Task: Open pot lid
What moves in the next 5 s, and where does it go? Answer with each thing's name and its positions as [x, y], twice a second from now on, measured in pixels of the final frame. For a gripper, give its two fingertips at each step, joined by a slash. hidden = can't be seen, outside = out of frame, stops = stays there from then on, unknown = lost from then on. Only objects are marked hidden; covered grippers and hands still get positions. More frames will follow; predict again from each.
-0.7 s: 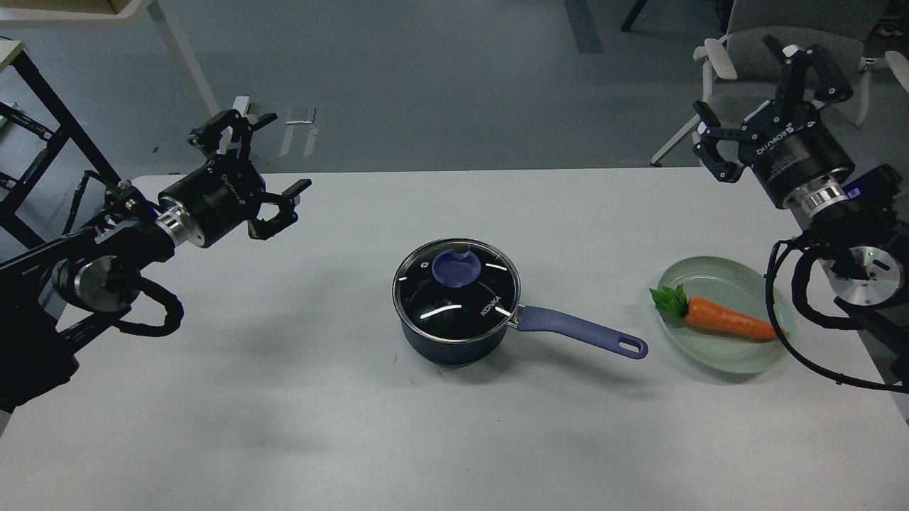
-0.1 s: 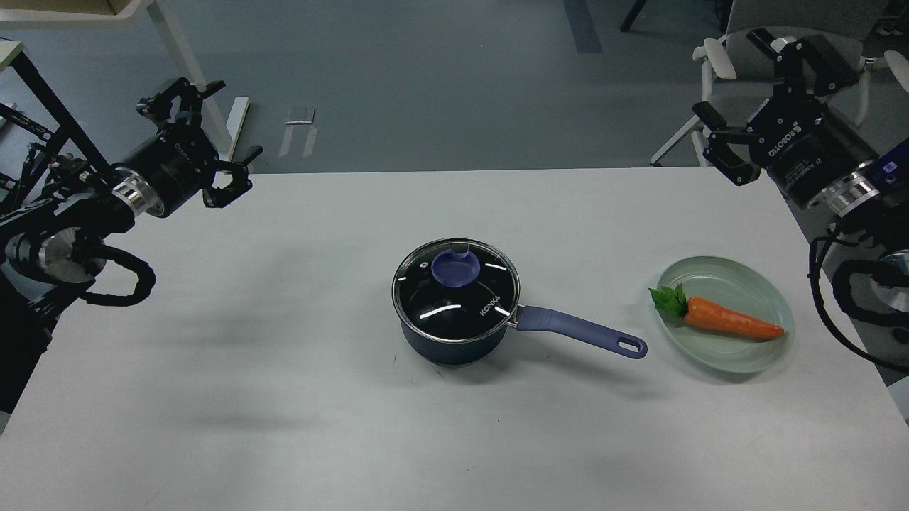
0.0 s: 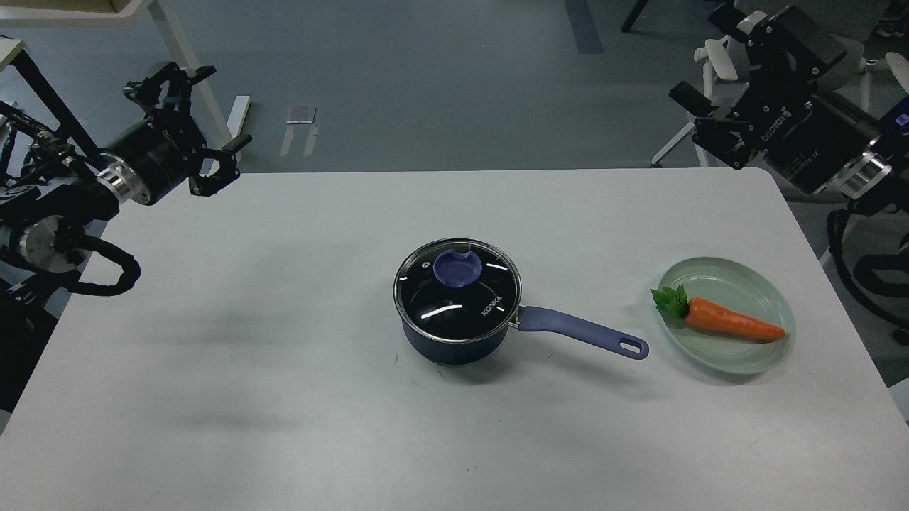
glass lid with blue knob: [456, 290] [456, 290] [456, 290] [456, 290] [456, 290] [456, 290] [456, 290] [456, 290] [459, 290] [454, 268] [377, 266]
robot's left gripper: [211, 75]/[246, 137] [229, 32]/[254, 94] [267, 35]/[282, 95] [272, 26]/[284, 84] [312, 43]/[314, 91] [408, 113]/[380, 121] [472, 265]/[446, 215] [467, 293]/[448, 238] [468, 294]/[454, 256] [479, 285]/[472, 265] [375, 212]/[365, 192]
robot's right gripper: [730, 11]/[687, 83] [553, 262]/[581, 232] [564, 347]/[586, 299] [564, 361]/[579, 328] [569, 351]/[577, 332] stops

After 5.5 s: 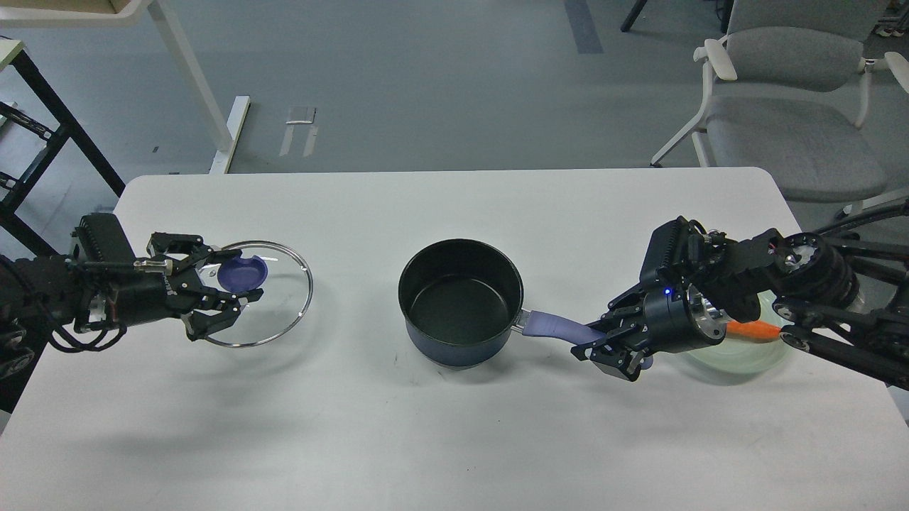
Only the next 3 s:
glass lid with blue knob: [254, 292] [250, 314] [259, 317] stops
robot's left gripper: [259, 287]/[248, 267] [257, 310]/[241, 285] [270, 321]/[241, 279] [274, 196]/[231, 181] [235, 43]/[236, 98] [222, 21]/[242, 85] [236, 51]/[265, 114]
robot's right gripper: [577, 354]/[584, 338] [578, 355]/[585, 338] [578, 355]/[584, 338] [579, 356]/[588, 334] [586, 361]/[606, 312] [595, 135]/[627, 128] outside

